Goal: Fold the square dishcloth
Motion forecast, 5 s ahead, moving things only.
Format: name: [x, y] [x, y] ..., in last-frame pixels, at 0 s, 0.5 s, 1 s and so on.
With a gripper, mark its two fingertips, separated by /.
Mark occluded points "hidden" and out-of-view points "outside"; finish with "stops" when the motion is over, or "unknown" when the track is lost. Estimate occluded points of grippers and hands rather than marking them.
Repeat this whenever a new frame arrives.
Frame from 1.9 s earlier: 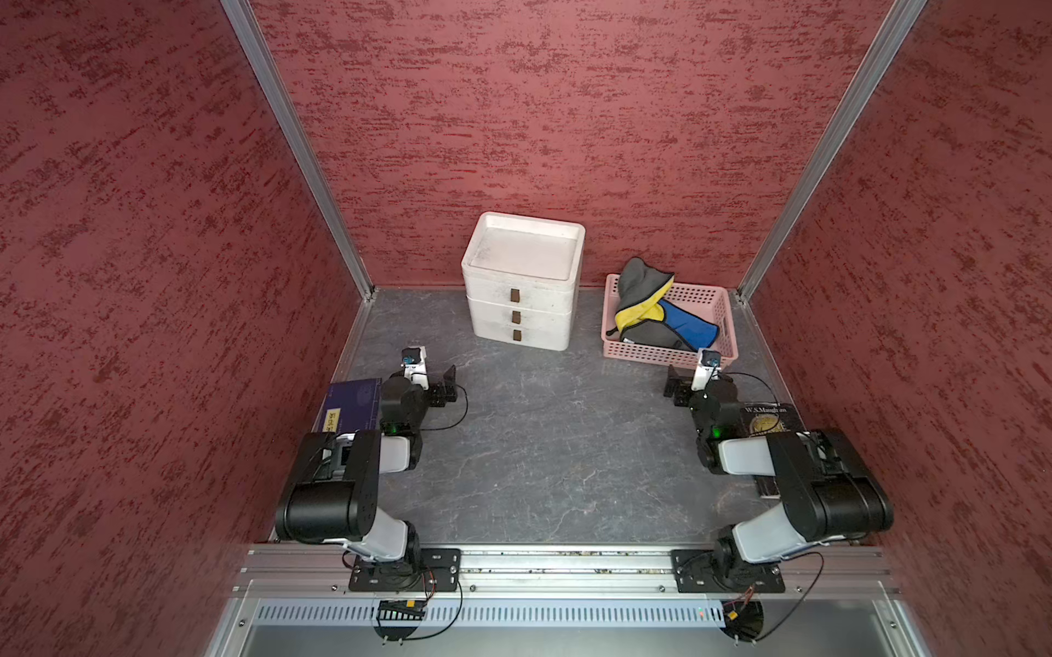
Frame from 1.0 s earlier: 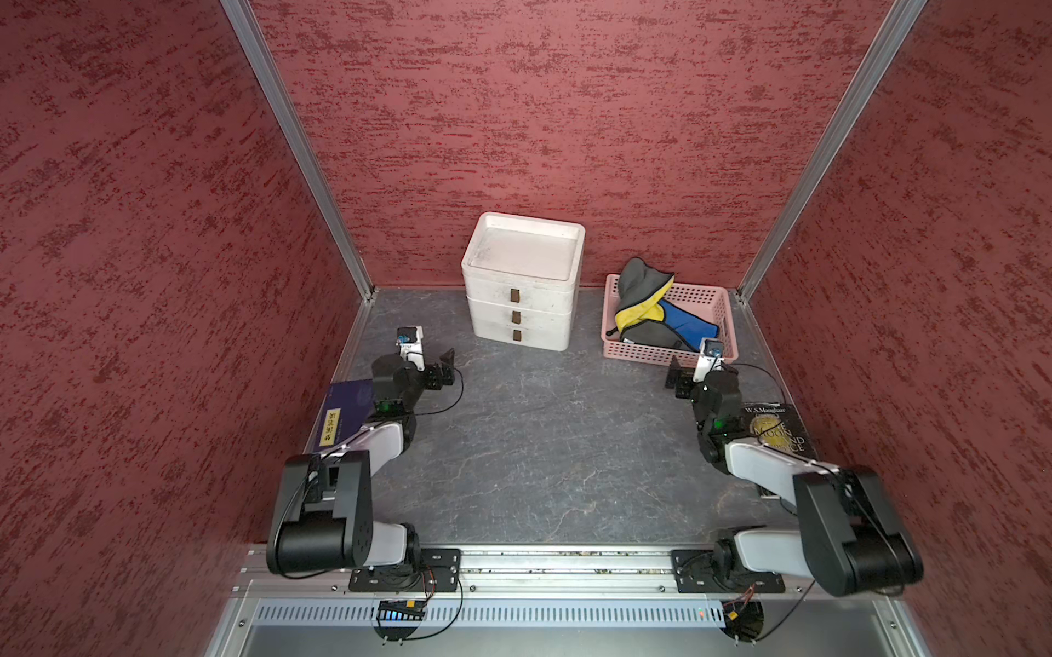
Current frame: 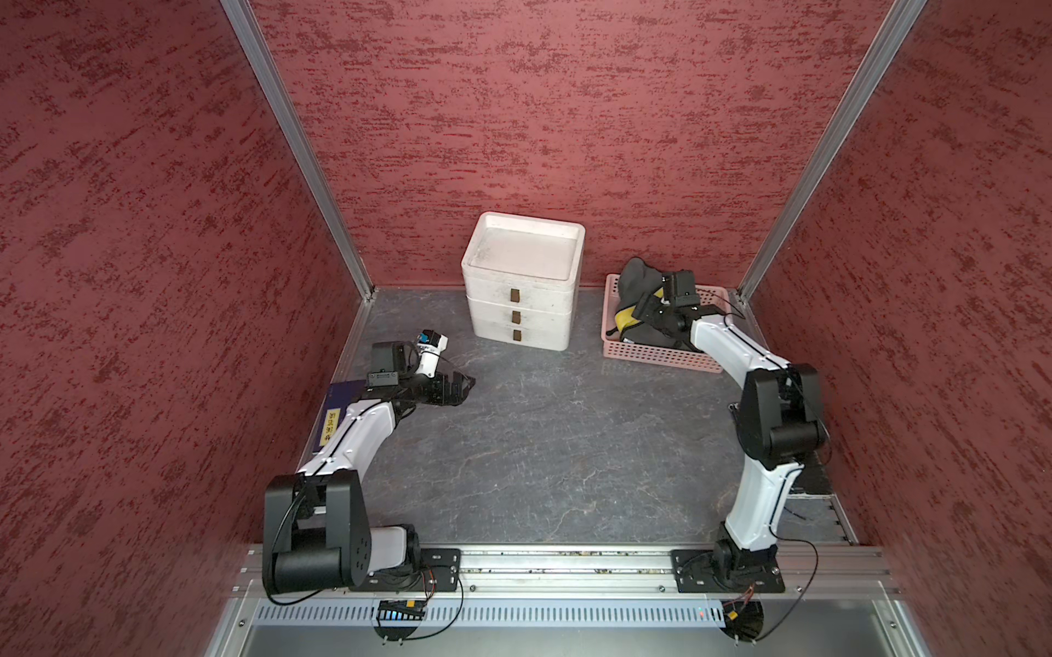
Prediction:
yellow and grey dishcloth: [643, 296] [643, 296] [643, 296] [638, 309] [557, 367] [516, 404] [534, 403] [547, 397] [559, 391] [553, 388] [549, 387]
robot's left gripper: [441, 375]/[473, 381] [445, 375]/[476, 383] [447, 374]/[478, 384] [451, 375]/[480, 387] [457, 377]/[484, 399] [459, 386]/[484, 412] [502, 440]/[513, 476] [525, 430]/[532, 457] [519, 404]/[527, 422] [509, 402]/[518, 424] [519, 424]/[526, 448]
robot's right gripper: [638, 307]/[666, 321] [625, 308]/[642, 316] [633, 311]/[634, 311] [638, 299]/[639, 299] [570, 321]/[571, 321] [522, 356]/[523, 356] [600, 399]/[601, 399] [602, 382]/[634, 383] [572, 435]/[598, 428] [578, 421]/[579, 421] [565, 414]/[590, 410]

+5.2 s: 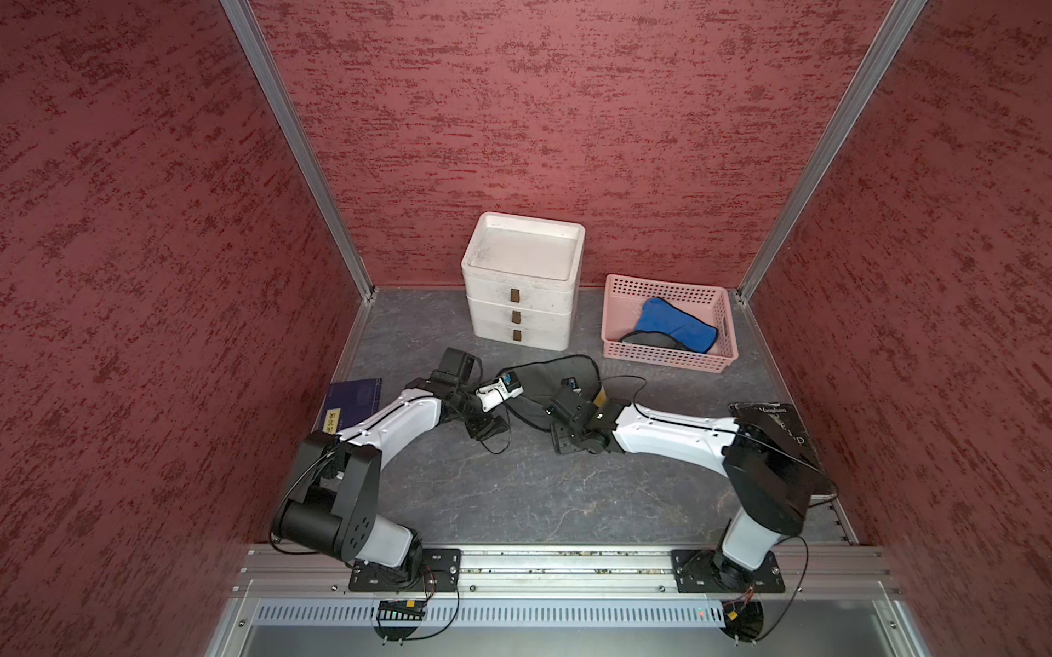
yellow and grey dishcloth: [554, 389] [552, 392] [551, 394] [549, 406] [551, 412] [549, 414] [552, 412] [557, 408] [554, 411] [543, 422] [533, 432]
robot's left gripper: [498, 408]/[508, 429] [489, 406]/[500, 427] [517, 423]/[523, 448] [536, 437]/[535, 466] [540, 449]/[538, 463] [533, 452]/[533, 453] [517, 452]/[516, 454] [549, 442]/[544, 467] [560, 446]/[558, 460] [535, 444]/[534, 445] [484, 456]/[484, 457]
robot's right gripper: [557, 437]/[584, 432] [559, 425]/[566, 423] [563, 430]/[564, 429] [546, 454]/[547, 453] [543, 464]/[544, 463] [550, 468]/[564, 466] [563, 451]/[581, 451] [579, 449]/[580, 449] [586, 453]/[587, 453] [597, 448]/[598, 448] [625, 457]/[625, 457]

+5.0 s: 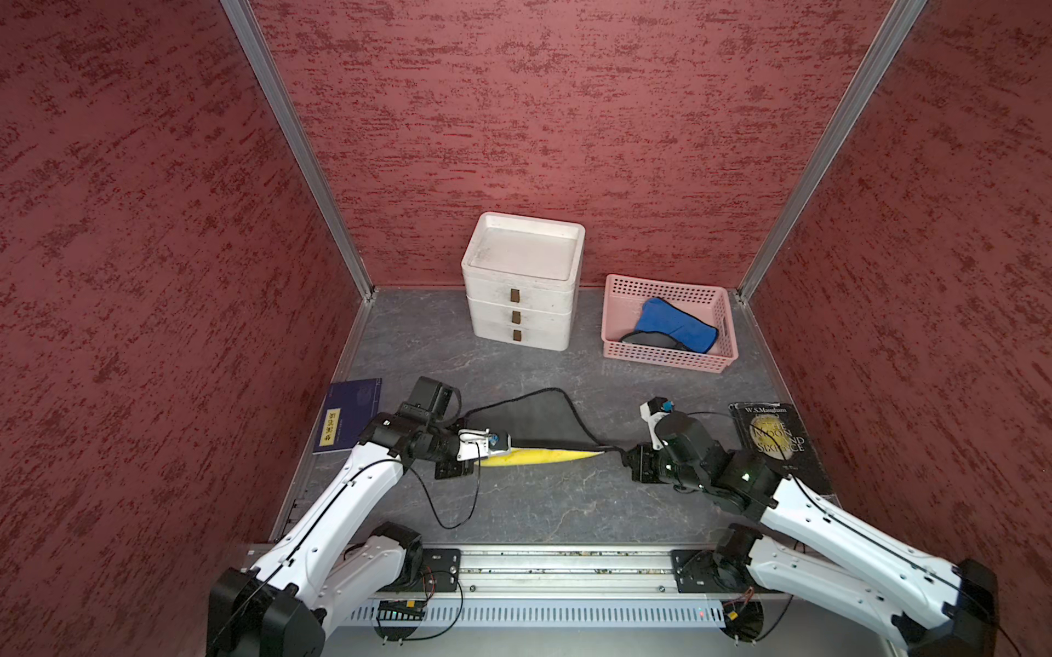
yellow and grey dishcloth: [533, 432] [519, 455] [512, 452] [508, 443] [504, 435] [503, 430] [510, 427] [520, 431] [531, 435] [542, 439] [544, 440]
robot's left gripper: [484, 455]/[484, 457] [465, 498]/[465, 499] [454, 458]/[454, 459] [450, 430]/[451, 431] [457, 413]/[459, 416] [437, 382]/[456, 414] [448, 407]/[463, 435] [474, 371]/[486, 399] [511, 367]/[518, 401] [514, 427]/[513, 470] [536, 487]/[524, 524]
robot's right gripper: [625, 457]/[625, 457] [607, 489]/[608, 489] [571, 443]/[572, 443] [574, 428]/[575, 428] [570, 412]/[574, 412] [552, 392]/[579, 389] [542, 423]/[546, 423] [563, 446]/[564, 446] [553, 479]/[554, 479] [533, 417]/[534, 418] [538, 426]/[539, 426]

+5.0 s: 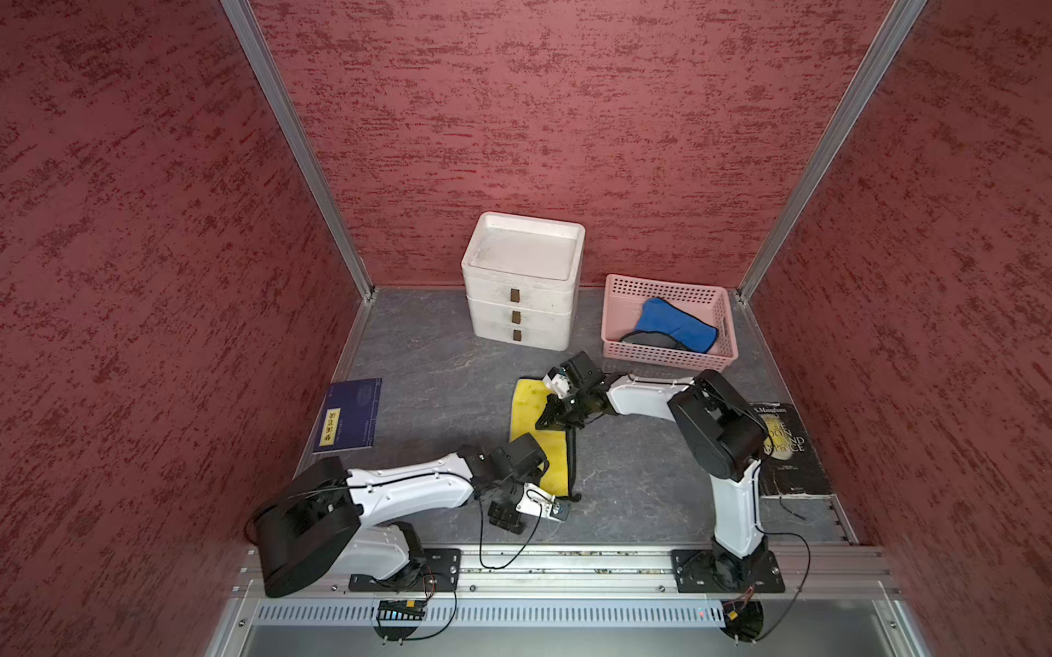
robot's left gripper: [536, 487]/[524, 524] [549, 476]/[544, 499] [534, 489]/[533, 491] [525, 497]/[524, 498] [527, 482]/[527, 484] [537, 441]/[537, 443] [549, 416]/[549, 418] [546, 365]/[550, 398] [524, 409]/[528, 429] [521, 395]/[529, 418] [522, 398]/[528, 420]
robot's right gripper: [538, 426]/[539, 426] [538, 426]/[539, 426] [535, 433]/[536, 433] [537, 482]/[538, 482] [537, 449]/[538, 449] [565, 416]/[566, 416] [589, 428]/[590, 429] [574, 430]/[575, 431] [542, 449]/[543, 449] stops

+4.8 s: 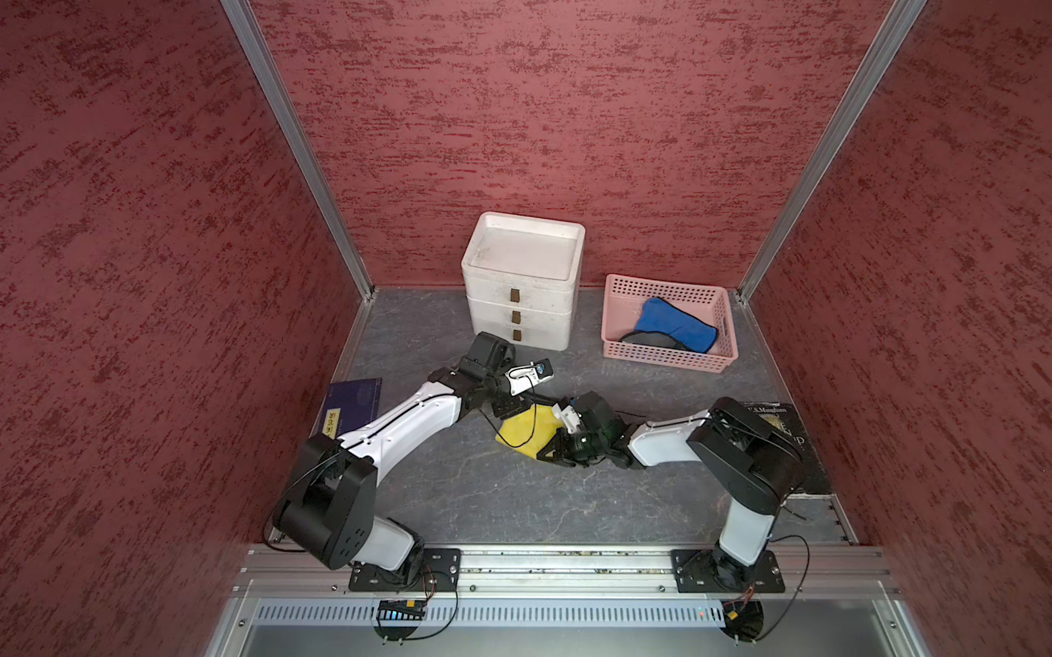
yellow and grey dishcloth: [531, 430] [534, 434] [537, 429] [527, 419] [501, 410] [463, 404] [459, 404] [457, 404] [457, 404] [458, 400] [457, 394]
blue and grey dishcloth: [671, 328] [671, 328] [671, 328] [671, 328] [671, 328] [670, 328] [665, 328] [656, 323] [605, 350] [613, 418] [588, 446]
robot's left gripper: [521, 376]/[530, 404] [518, 407]/[524, 427] [513, 393]/[520, 419] [544, 419]/[545, 443] [485, 400]/[492, 422] [451, 389]/[462, 414] [469, 364]/[491, 402] [470, 362]/[496, 396] [466, 365]/[493, 399] [467, 375]/[493, 410] [458, 375]/[484, 408]
robot's right gripper: [537, 457]/[538, 457] [542, 424]/[543, 424] [560, 411]/[566, 414] [629, 370]/[654, 382] [649, 337]/[682, 352] [645, 313]/[681, 326] [654, 332]/[679, 340] [661, 320]/[663, 321] [625, 319]/[627, 320] [619, 405]/[621, 405] [565, 425]/[581, 420]

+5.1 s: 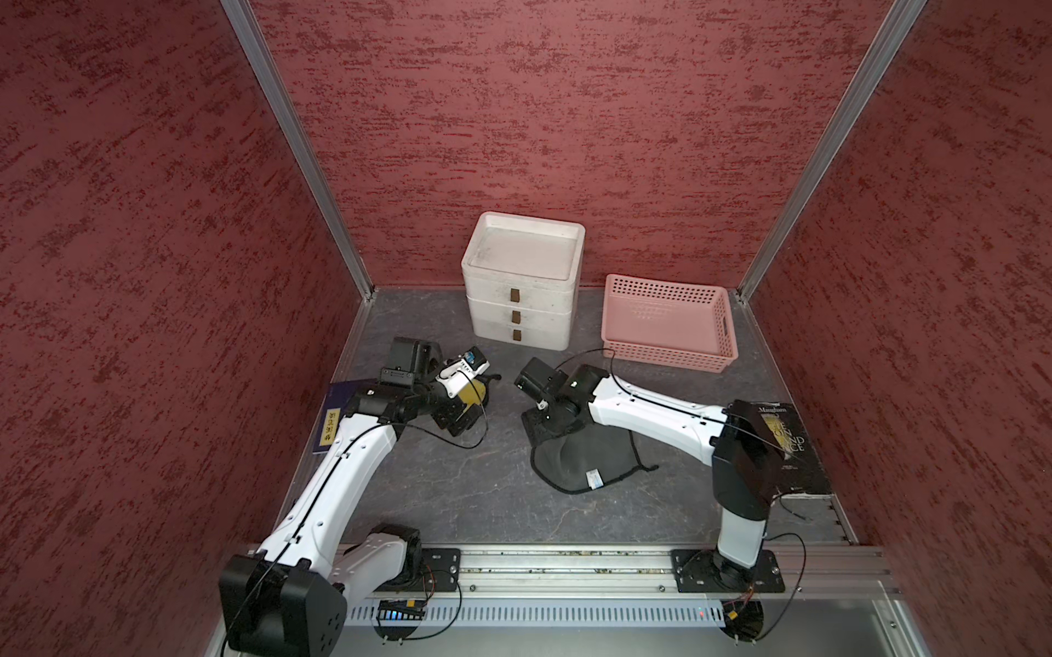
blue and grey dishcloth: [580, 450] [583, 448] [586, 447] [588, 448] [590, 448] [586, 430] [583, 383] [579, 417] [574, 448] [573, 441] [572, 438]
robot's left gripper: [456, 378]/[482, 411] [514, 418]/[518, 463] [539, 445]/[532, 478] [539, 455]/[536, 470] [529, 452]/[529, 454] [528, 384]/[528, 386] [507, 323]/[508, 325] [504, 486]/[504, 488] [512, 473]/[512, 474] [509, 438]/[510, 446] [513, 431]/[511, 454]
robot's right gripper: [532, 433]/[560, 423] [601, 435]/[640, 436] [631, 464]/[666, 471] [640, 464]/[647, 466] [655, 447]/[656, 448] [664, 388]/[665, 388] [651, 316]/[653, 316] [658, 473]/[659, 473] [637, 470]/[638, 470] [636, 436]/[638, 436] [635, 425]/[636, 425]

